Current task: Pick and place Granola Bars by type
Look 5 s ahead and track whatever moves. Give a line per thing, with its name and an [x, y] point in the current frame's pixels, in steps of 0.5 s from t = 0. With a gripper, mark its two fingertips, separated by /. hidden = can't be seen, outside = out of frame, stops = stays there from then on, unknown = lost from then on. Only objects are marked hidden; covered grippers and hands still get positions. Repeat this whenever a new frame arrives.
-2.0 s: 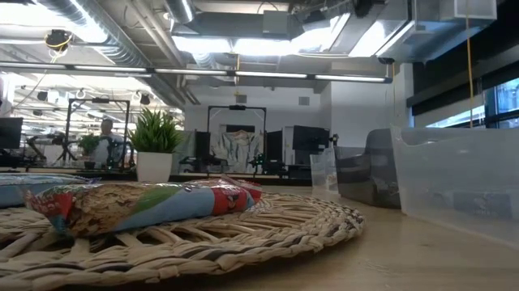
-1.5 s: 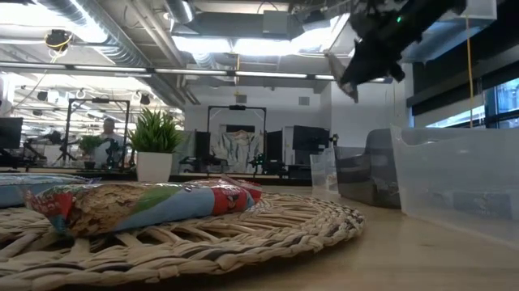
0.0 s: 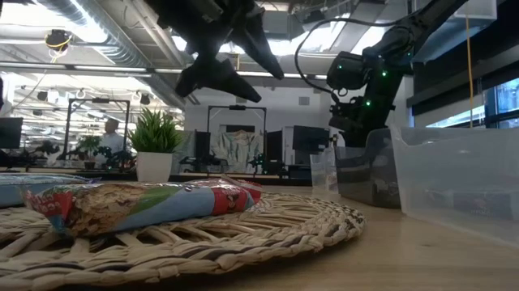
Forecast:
yellow and blue granola bar: [207, 184] [207, 184] [207, 184] [207, 184] [208, 184] [224, 160] [257, 98] hidden hidden hidden hidden
robot's left gripper: [259, 99]/[279, 78] [238, 111]/[260, 95] [222, 169]/[248, 158] [207, 188]/[233, 182] [203, 195]/[230, 188] [209, 194]/[221, 192] [251, 121]/[259, 116] outside outside outside outside
robot's right gripper: [346, 168]/[356, 168] [345, 100]/[355, 106] [355, 79]/[364, 88] [356, 86]/[365, 93] [355, 87]/[364, 95] [355, 87]/[363, 94] [346, 43]/[347, 56] outside outside outside outside

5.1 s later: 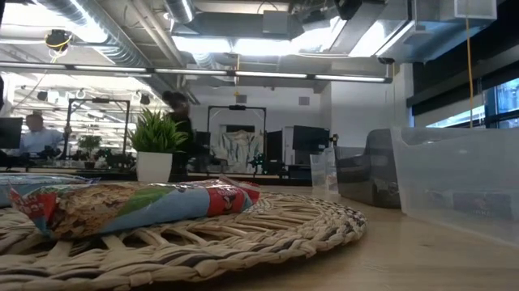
yellow and blue granola bar: hidden hidden [389, 105] [391, 133] [391, 149] [391, 167] [391, 184] hidden hidden hidden hidden
green and blue granola bar: [134, 209] [134, 209] [134, 209] [134, 209] [134, 209] [134, 209] [134, 209] [129, 209] [123, 209] stops
robot's left gripper: outside outside [276, 37]/[289, 13] [138, 112]/[153, 102] [37, 131]/[56, 134] [28, 156]/[47, 160] [24, 175]/[43, 179] [13, 194]/[30, 197] [29, 187]/[35, 187] [231, 56]/[236, 49] outside
robot's right gripper: outside [359, 8]/[355, 21] [397, 124]/[399, 129] [402, 153]/[405, 156] [406, 167]/[408, 169] [408, 166]/[411, 169] [406, 164]/[411, 170] [381, 149]/[386, 154] [358, 107]/[362, 114] [347, 25]/[340, 43] outside

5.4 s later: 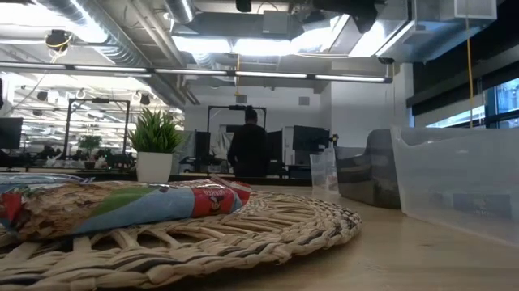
yellow and blue granola bar: hidden hidden hidden hidden hidden [359, 66] [379, 95] [387, 125] [391, 161] [391, 184] hidden
robot's left gripper: outside outside outside outside outside outside [257, 76]/[270, 60] [140, 137]/[155, 125] [23, 149]/[41, 143] outside/[1, 190] outside
robot's right gripper: outside/[313, 6] outside outside outside outside [335, 29]/[331, 37] [401, 113]/[400, 117] [413, 149]/[415, 151] [388, 137]/[392, 142] [384, 134]/[389, 141] [385, 134]/[390, 142]

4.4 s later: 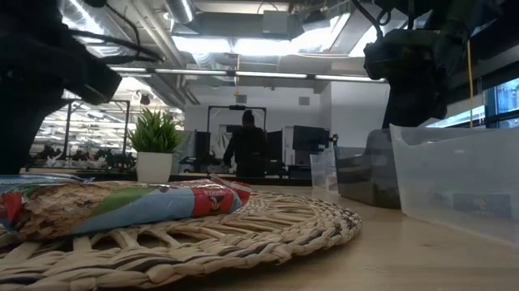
green and blue granola bar: hidden hidden [28, 167] [155, 67] [231, 8] hidden hidden hidden hidden hidden hidden
robot's left gripper: outside/[9, 182] outside outside [178, 81]/[184, 75] outside outside outside outside outside outside outside
robot's right gripper: [384, 134]/[389, 141] [385, 134]/[390, 142] [385, 133]/[389, 141] [346, 71]/[345, 83] outside outside outside outside outside outside outside/[320, 9]

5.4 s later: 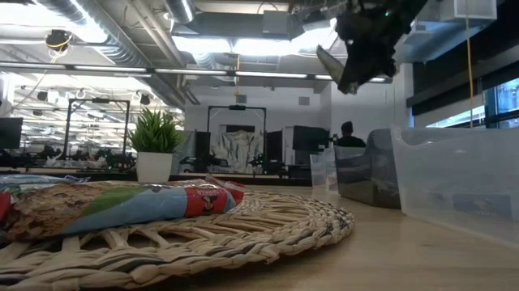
green and blue granola bar: [336, 70] [338, 109] [341, 149] [341, 156] [342, 163] hidden hidden hidden hidden hidden hidden
robot's left gripper: outside outside [202, 34]/[211, 16] [171, 72]/[181, 64] [47, 103]/[61, 108] [19, 115]/[44, 119] [11, 155]/[36, 163] [27, 155]/[49, 162] [21, 156]/[49, 164] [25, 155]/[60, 164] [1, 185]/[38, 196]
robot's right gripper: [340, 88]/[343, 91] [348, 133]/[352, 134] [353, 167]/[357, 166] [354, 168]/[359, 168] [353, 168]/[361, 167] [344, 134]/[352, 135] [346, 88]/[353, 94] stops

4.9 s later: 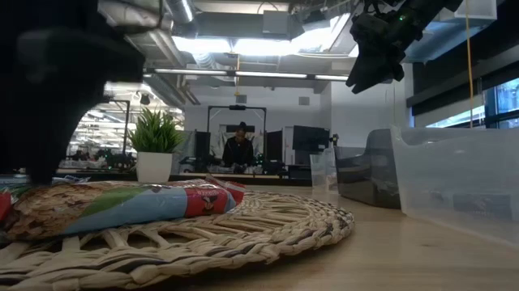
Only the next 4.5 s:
blue granola bar: [21, 192] [23, 193] [23, 179] [21, 167] [152, 72] hidden hidden hidden hidden hidden
green and blue granola bar: [112, 209] [111, 210] [96, 207] [97, 205] stops
robot's left gripper: [12, 170]/[47, 182] [2, 205]/[32, 214] [18, 199]/[29, 203] [52, 198]/[65, 197] [180, 78]/[190, 68] outside outside outside outside outside
robot's right gripper: [348, 86]/[353, 93] [348, 86]/[354, 93] [348, 86]/[354, 93] [348, 85]/[353, 93] [339, 46]/[336, 60] outside outside outside outside outside

